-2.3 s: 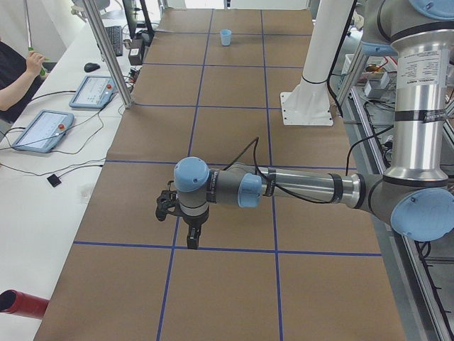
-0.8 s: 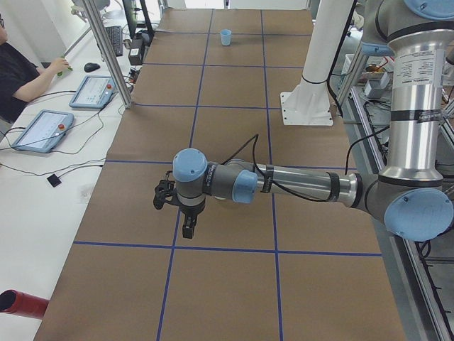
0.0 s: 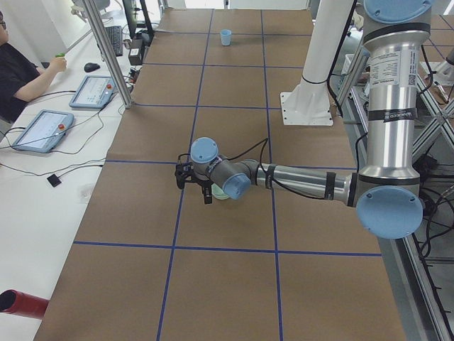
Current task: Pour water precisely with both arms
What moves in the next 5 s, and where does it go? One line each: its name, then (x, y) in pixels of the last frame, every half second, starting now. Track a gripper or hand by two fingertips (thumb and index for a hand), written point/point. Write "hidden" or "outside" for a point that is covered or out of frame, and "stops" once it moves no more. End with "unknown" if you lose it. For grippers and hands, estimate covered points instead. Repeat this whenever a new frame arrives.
pale green bowl: (221, 190) (221, 190) (219, 185) (217, 179) (214, 174) (206, 141) (197, 103) (200, 102) (202, 101) stops
hand on the right: (62, 58)/(67, 63) (63, 58)/(68, 63) (66, 60)/(70, 66) (68, 63)/(72, 70) (71, 65)/(74, 74) (69, 68)/(73, 77) (65, 71)/(70, 79) stops
robot's left gripper: (207, 200)/(204, 180) (221, 202)/(220, 183) (226, 206)/(224, 189) (225, 200)/(224, 196) (221, 185)/(221, 185) (200, 147)/(199, 146) (205, 109)/(205, 108) (207, 103)/(207, 103) (209, 107)/(208, 106) (206, 103)/(202, 94) (203, 106)/(196, 92)

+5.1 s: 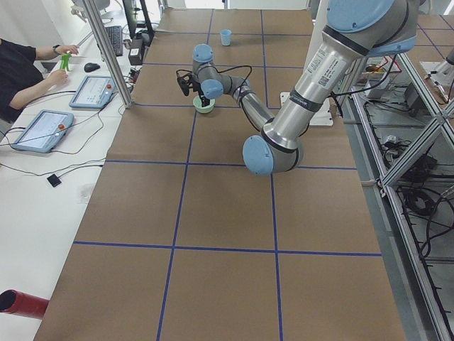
hand on the left: (71, 53)/(78, 53) (71, 53)/(78, 53) (72, 53)/(78, 53) (72, 54)/(79, 54) (72, 54)/(78, 54) (72, 54)/(78, 54) (71, 54)/(78, 54) (71, 54)/(77, 54) (69, 53)/(75, 53) (55, 47)/(58, 45) (41, 41)/(41, 37)
robot's left gripper: (203, 106)/(196, 93) (206, 109)/(198, 95) (206, 110)/(199, 96) (206, 113)/(199, 99) (211, 120)/(206, 106) stops
robot's right gripper: (224, 3)/outside (227, 15)/(229, 9) (233, 26)/(236, 20) (234, 32)/(237, 26) (234, 37)/(236, 30) (230, 39)/(232, 32) (227, 41)/(230, 33) (226, 42)/(229, 35) stops

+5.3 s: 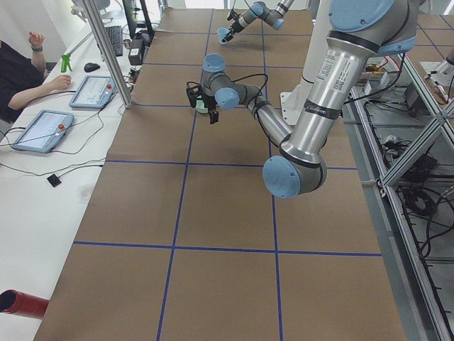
light blue cup: (223, 36) (215, 30) (204, 31) (201, 41) (202, 53) (203, 64) (204, 71) (205, 78) (205, 82) stops
hand on the left: (31, 36)/(30, 31) (22, 37)/(19, 31) (20, 36)/(16, 30) (20, 35)/(15, 28) (21, 35)/(15, 28) (21, 35)/(16, 27) (22, 34)/(16, 27) (22, 34)/(16, 26) (22, 33)/(16, 26) (22, 33)/(18, 25) (23, 31)/(20, 22)
robot's left gripper: (212, 123)/(207, 109) (210, 125)/(205, 110) (206, 138)/(203, 122) (204, 141)/(201, 125) (201, 146)/(199, 130) (199, 152)/(198, 135) (196, 161)/(197, 145) (195, 166)/(196, 149) (195, 168)/(196, 151) stops
robot's right gripper: (224, 41)/(225, 36) (216, 35)/(218, 31) (205, 35)/(203, 31) (204, 48)/(200, 43) (207, 62)/(200, 57) (211, 70)/(202, 64) (216, 79)/(207, 74) (215, 83)/(205, 78) (214, 81)/(204, 75) stops

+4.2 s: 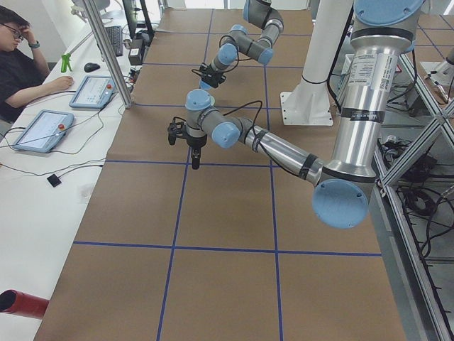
light blue cup: (206, 83) (205, 82) (205, 82) (204, 81) (203, 81) (201, 68) (203, 56) (207, 47) (210, 38) (212, 37) (214, 39)
hand on the left: (22, 33)/(16, 26) (22, 32)/(19, 23) (20, 32)/(18, 23) (13, 36)/(10, 28) (6, 40)/(2, 32) (4, 40)/(0, 33) (4, 40)/(0, 33) (5, 40)/(0, 33) (5, 40)/(0, 33) (10, 40)/(4, 33) (17, 41)/(10, 35)
robot's right gripper: (214, 82)/(204, 76) (213, 80)/(203, 75) (212, 80)/(202, 74) (212, 80)/(202, 75) (209, 83)/(200, 76) (208, 74)/(201, 64) (204, 60)/(201, 51) (205, 46)/(204, 39) (212, 43)/(211, 37) (214, 42)/(214, 37) (216, 44)/(215, 38)

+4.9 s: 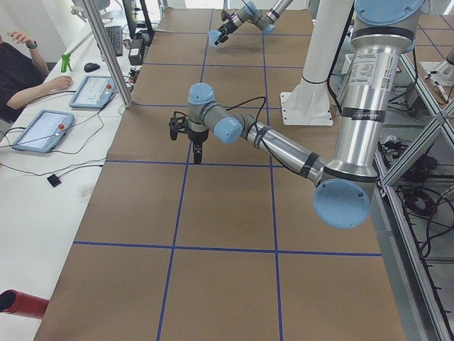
hand on the left: (14, 39)/(7, 33) (32, 50)/(30, 47) (50, 61)/(52, 61) (60, 67)/(65, 69) stops
robot's left gripper: (197, 163)/(196, 146) (197, 163)/(196, 146) (196, 164)/(196, 147) (196, 164)/(196, 147) (196, 164)/(196, 147) (196, 164)/(196, 146) (197, 163)/(196, 146) (197, 163)/(196, 146) (197, 163)/(197, 146) (196, 158)/(196, 141) (196, 126)/(194, 109)
robot's right gripper: (216, 44)/(215, 38) (216, 46)/(215, 40) (216, 48)/(215, 43) (216, 49)/(215, 44) (217, 50)/(215, 44) (217, 50)/(215, 44) (218, 50)/(216, 42) (219, 48)/(217, 40) (221, 40)/(218, 33) (212, 27)/(209, 20) (203, 14)/(200, 7)

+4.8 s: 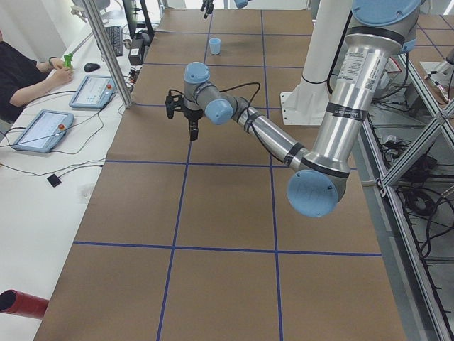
pale green bowl: hidden hidden hidden (204, 104) (204, 104) (202, 103) (200, 101) (198, 99) (197, 114) (206, 137) (215, 160)
robot's left gripper: (193, 141)/(192, 124) (206, 108)/(202, 93) (213, 106)/(209, 93) (212, 112)/(207, 100) (209, 114)/(205, 103) (208, 114)/(206, 108) (208, 112)/(208, 111) (204, 106)/(204, 106) (201, 124)/(201, 124) (203, 153)/(203, 153) (216, 170)/(216, 170)
robot's right gripper: (206, 19)/(203, 12) (204, 10)/(201, 3) (213, 11)/(210, 4) (217, 12)/(214, 6) (217, 13)/(214, 6) (217, 13)/(214, 6) (217, 13)/(214, 6) (217, 13)/(215, 6) (218, 13)/(215, 6) (220, 13)/(218, 6) (223, 12)/(222, 6)

